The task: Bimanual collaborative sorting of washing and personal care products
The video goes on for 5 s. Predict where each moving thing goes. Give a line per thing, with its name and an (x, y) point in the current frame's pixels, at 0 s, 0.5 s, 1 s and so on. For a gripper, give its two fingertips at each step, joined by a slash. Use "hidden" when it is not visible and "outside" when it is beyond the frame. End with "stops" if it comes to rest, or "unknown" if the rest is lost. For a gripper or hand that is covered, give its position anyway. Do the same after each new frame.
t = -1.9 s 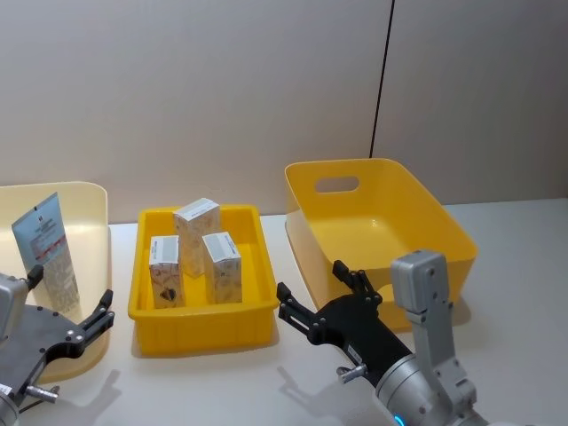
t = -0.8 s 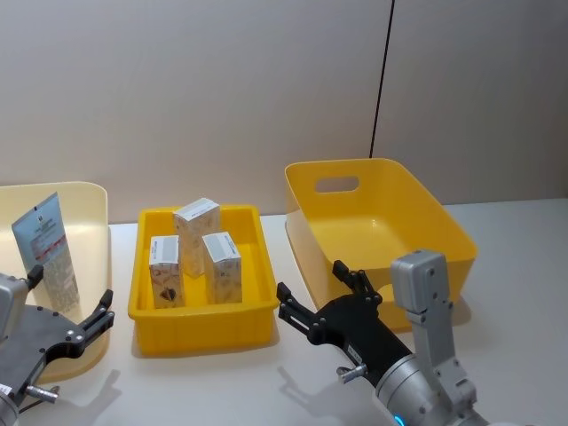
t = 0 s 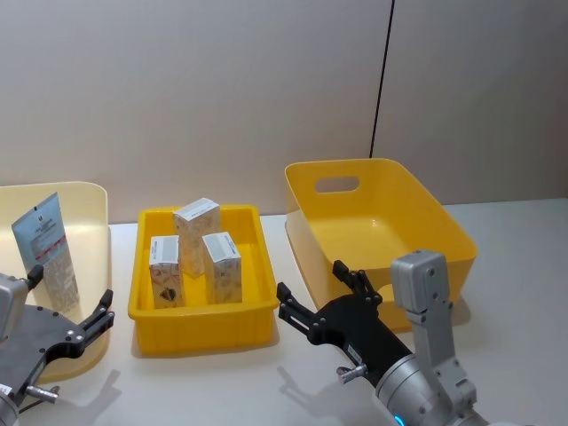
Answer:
light blue cleanser tube: (50, 252) (50, 252) (50, 252) (50, 252) (50, 252) (53, 251) (60, 249) (56, 244) (43, 222) (50, 202) (95, 204)
left gripper: (38, 269)/(108, 294) (20, 264)/(91, 284) (6, 251)/(69, 264) (7, 242)/(68, 252) (20, 238)/(79, 245) (35, 235)/(81, 240) (52, 233)/(76, 237) (52, 227)/(66, 231) (37, 200)/(54, 204) (43, 175)/(60, 180) (91, 178)/(109, 184)

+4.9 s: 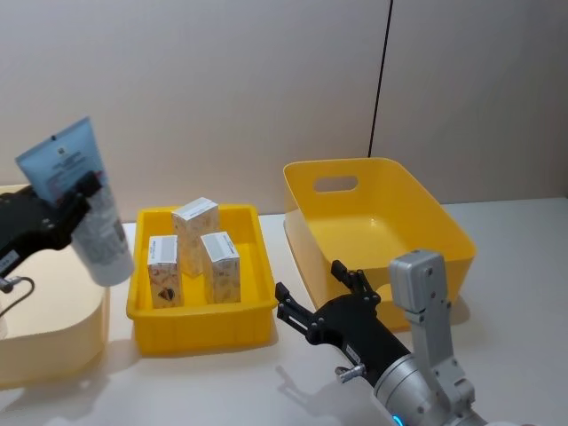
light blue cleanser tube: (80, 201) (158, 216) (194, 222) (202, 224) (209, 226) (209, 226) (209, 226) (209, 226) (209, 226) (210, 226) (218, 224)
left gripper: (75, 175)/(93, 181) (155, 189)/(172, 196) (195, 197)/(211, 204) (203, 199)/(218, 206) (210, 201)/(225, 208) (212, 201)/(227, 208) (212, 201)/(227, 208) (212, 201)/(227, 208) (212, 201)/(228, 208) (212, 200)/(229, 208) (211, 195)/(233, 212)
right gripper: (280, 287)/(336, 264) (280, 287)/(336, 264) (280, 288)/(335, 265) (276, 299)/(327, 270) (272, 311)/(319, 274) (258, 287)/(307, 250) (225, 282)/(276, 241) (205, 276)/(254, 234) (190, 268)/(238, 228) (190, 261)/(229, 229) (202, 255)/(229, 233)

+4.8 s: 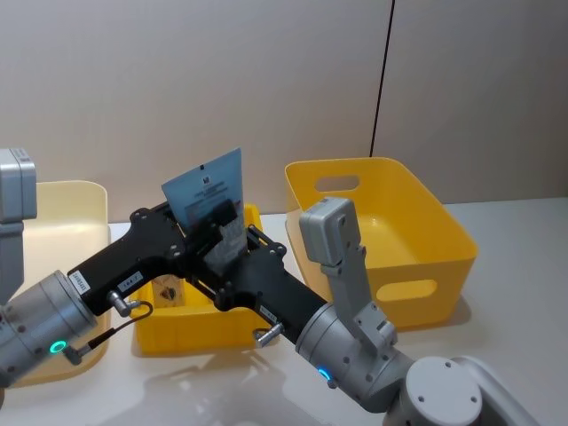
light blue cleanser tube: (211, 226) (229, 221) (248, 215) (315, 196) (373, 158) (392, 156) (384, 168) (375, 178) (375, 217) (377, 223) (378, 229)
left gripper: (213, 198)/(231, 209) (207, 192)/(236, 215) (202, 186)/(242, 220) stops
right gripper: (195, 257)/(223, 234) (212, 251)/(239, 231) (229, 244)/(256, 227) (288, 214)/(319, 204) (343, 173)/(376, 168) (364, 171)/(396, 167) (360, 184)/(392, 180) (356, 196)/(386, 193) (345, 201)/(397, 193) (344, 193)/(399, 183) (343, 184)/(401, 173)

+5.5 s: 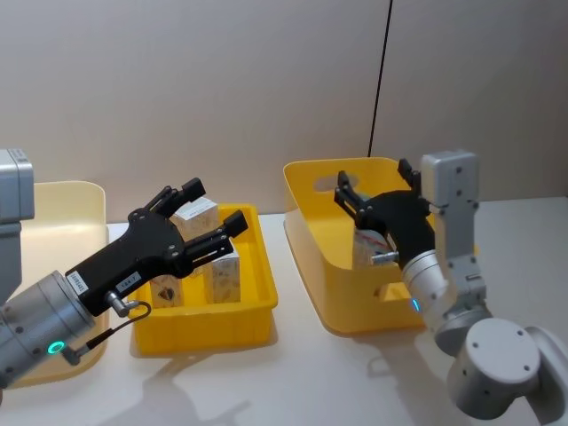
left gripper: (199, 185)/(241, 221) (185, 197)/(231, 231) (172, 210)/(220, 242) (137, 230)/(191, 260) (96, 252)/(157, 280) (59, 263)/(126, 289) (37, 269)/(107, 294) (38, 269)/(108, 294) (39, 269)/(109, 293) stops
right gripper: (343, 176)/(404, 163) (324, 206)/(384, 191) (305, 237)/(363, 219) (291, 262)/(349, 242) (280, 287)/(336, 264) (272, 283)/(329, 260) (260, 276)/(316, 252) (242, 266)/(296, 240) (225, 261)/(278, 236) (211, 260)/(263, 236) (201, 262)/(253, 238)

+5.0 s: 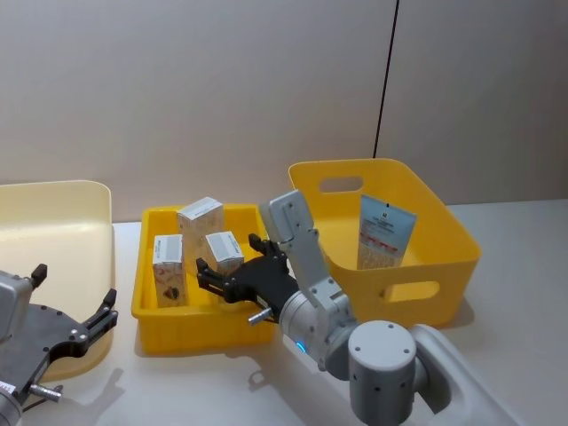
small patterned carton with white top: (223, 268) (223, 268) (222, 267) (222, 266) (222, 250) (236, 214) (282, 188) (327, 163) (372, 143) (413, 151) (446, 160)
right gripper: (201, 262)/(253, 238) (196, 261)/(248, 237) (202, 258)/(240, 240) (208, 255)/(232, 242) (208, 239)/(233, 225) (219, 199)/(246, 185) (264, 173)/(294, 161) (309, 146)/(342, 137) (354, 127)/(388, 120) (395, 134)/(431, 128) (428, 143)/(464, 138)

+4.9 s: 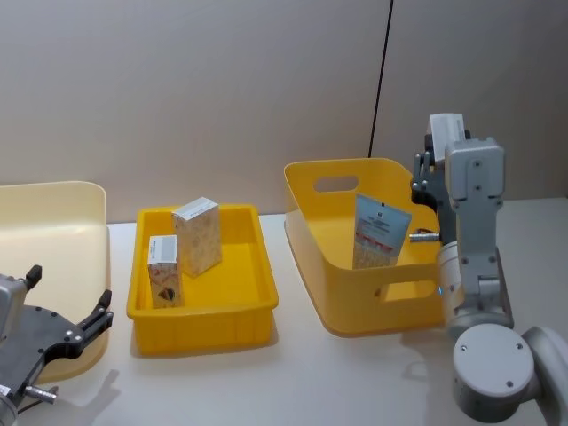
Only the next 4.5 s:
light blue cleanser tube: (379, 235) (379, 235) (379, 235) (379, 235) (372, 235) (366, 235) (361, 234) (358, 233) (357, 233) (302, 235)
small patterned carton with white top: (446, 156) (443, 175) (439, 193) (435, 211) (408, 231) (380, 252) (363, 263) (359, 262) (358, 261) (355, 253)
tall yellow basket with handle slots: (377, 243) (377, 243) (377, 243) (377, 243) (372, 243) (367, 243) (362, 243) (358, 242) (357, 241) (352, 240)
right gripper: (429, 139)/(465, 134) (425, 157)/(461, 153) (420, 175)/(457, 172) (416, 193)/(453, 191) (409, 195)/(462, 195) (402, 196)/(470, 198) (397, 196)/(475, 201) (393, 196)/(471, 201) (393, 196)/(471, 201) (386, 218)/(463, 220)

